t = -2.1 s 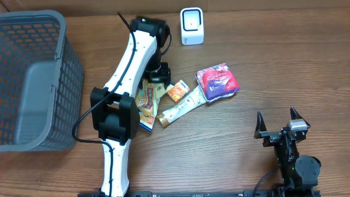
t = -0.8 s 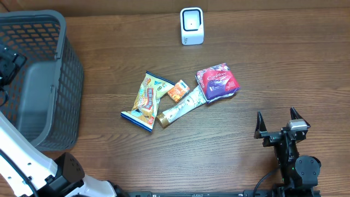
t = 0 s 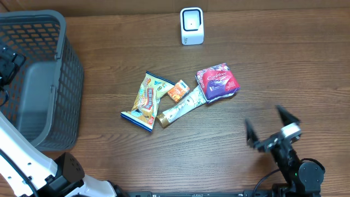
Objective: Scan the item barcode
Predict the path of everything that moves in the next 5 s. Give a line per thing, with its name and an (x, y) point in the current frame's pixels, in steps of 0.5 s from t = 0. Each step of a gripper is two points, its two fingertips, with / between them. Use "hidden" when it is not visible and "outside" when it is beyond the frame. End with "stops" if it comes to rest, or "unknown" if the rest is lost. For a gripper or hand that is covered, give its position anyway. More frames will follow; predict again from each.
purple and pink Carefree pack: (218, 83) (218, 83) (218, 83) (218, 83) (218, 83) (218, 83) (218, 83) (214, 79) (204, 74) (215, 83) (224, 88)
robot's right gripper: (246, 118)/(275, 105) (232, 146)/(253, 116) (238, 93)/(255, 73) (206, 85)/(226, 77) (200, 82)/(226, 77) (192, 83)/(216, 73) (205, 86)/(215, 80) (208, 79)/(209, 79) (197, 65)/(198, 65) (216, 75)/(223, 80) (234, 70)/(252, 75)

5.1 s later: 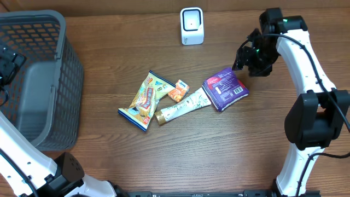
purple and pink Carefree pack: (225, 89) (225, 89) (226, 90) (226, 90) (227, 90) (229, 90) (232, 89) (235, 87) (236, 85) (198, 46) (210, 71)
robot's right gripper: (232, 70)/(247, 74) (226, 86)/(229, 87) (251, 65)/(267, 70) (236, 86)/(256, 101) (228, 100)/(238, 114) (225, 103)/(233, 112) (233, 79)/(248, 81) (219, 97)/(236, 91) (230, 92)/(231, 92) (198, 48)/(198, 48) (208, 78)/(208, 78)

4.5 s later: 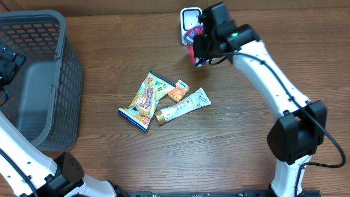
purple and pink Carefree pack: (198, 46) (210, 71) (222, 82) (232, 84) (231, 92) (230, 94) (226, 96) (209, 41) (185, 22) (253, 23) (336, 63)
robot's right gripper: (198, 48)/(198, 48) (208, 78)/(208, 78) (246, 74)/(259, 84) (233, 60)/(250, 57) (237, 90)/(253, 91) (234, 86)/(253, 86) (235, 94)/(236, 94) (214, 25)/(214, 25) (193, 29)/(193, 29) (264, 24)/(264, 24) outside

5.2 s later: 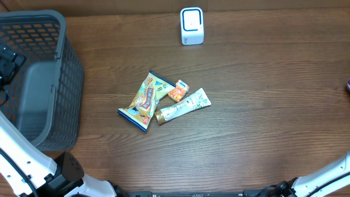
purple and pink Carefree pack: (349, 85) (349, 93) stops
white tube with gold cap: (183, 107) (183, 107) (183, 107) (184, 108) (189, 112) (193, 115) (197, 118) (200, 80) (192, 32) (190, 26) (215, 38)
robot's right gripper: outside outside (231, 55)/(248, 68) (176, 96)/(199, 107) (174, 103)/(195, 117) (186, 113)/(199, 123) (199, 115)/(204, 119) (203, 84)/(204, 84) (194, 16)/(194, 17) (188, 27)/(189, 27) (216, 26)/(217, 27)

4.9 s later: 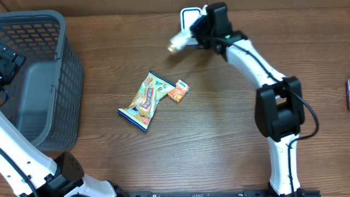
white tube with gold cap: (190, 31) (316, 67) (348, 111) hidden hidden (349, 121) stops
yellow snack bag with blue edges: (146, 101) (146, 101) (146, 101) (146, 101) (146, 101) (146, 101) (146, 101) (146, 101) (147, 101) (149, 102) (164, 100)
robot's left gripper: outside/(18, 60) outside/(18, 60) outside/(18, 60) outside/(18, 60) outside/(18, 60) outside/(18, 60) outside/(18, 60) (46, 61)/(64, 37) (63, 60)/(93, 42) (58, 62)/(88, 43) (66, 62)/(95, 44)
robot's right gripper: (198, 28)/(198, 28) (348, 59)/(348, 60) outside outside (298, 41)/(310, 64) (219, 43)/(239, 54) (179, 70)/(203, 73) (164, 79)/(188, 83) (150, 98)/(171, 104) (146, 109)/(162, 113) (178, 106)/(180, 107)

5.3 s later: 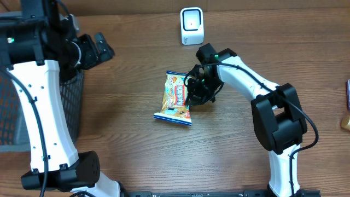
yellow snack bag with blue edges: (177, 98) (178, 99) (179, 99) (185, 69) (186, 50) (185, 39) (184, 28) (225, 27) (294, 39) (349, 78) hidden
robot's left gripper: (82, 68)/(110, 53) (95, 71)/(124, 58) stops
robot's right gripper: (186, 105)/(186, 105) (170, 99)/(187, 103) (183, 106)/(184, 106) (183, 69)/(183, 69) (187, 62)/(187, 63) (191, 54)/(191, 55) (196, 30)/(197, 31) (182, 31)/(183, 32) (315, 43)/(316, 44) outside outside

